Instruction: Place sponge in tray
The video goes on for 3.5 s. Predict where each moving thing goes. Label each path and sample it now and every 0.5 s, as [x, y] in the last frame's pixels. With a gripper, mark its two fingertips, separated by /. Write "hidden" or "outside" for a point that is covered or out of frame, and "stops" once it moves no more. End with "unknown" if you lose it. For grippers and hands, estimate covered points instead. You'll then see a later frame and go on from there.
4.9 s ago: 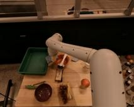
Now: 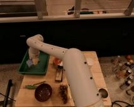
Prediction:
blue-gray sponge: [32, 63] [31, 63] [32, 63] [34, 65] [36, 67] [37, 68] stops
robot gripper: [35, 65]/[33, 62] [35, 66]/[33, 62] [35, 66]/[34, 63] [37, 67]/[34, 62] [38, 67]/[34, 62] [38, 68]/[35, 61] [39, 67]/[35, 58] [41, 66]/[36, 57]

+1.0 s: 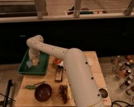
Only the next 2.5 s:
blue-gray sponge: [32, 63] [34, 65] [36, 67] [37, 68] stops
robot gripper: [35, 66]/[34, 63] [37, 67]/[34, 62] [38, 67]/[34, 62] [38, 68]/[35, 61] [39, 67]/[35, 58] [41, 66]/[36, 57]

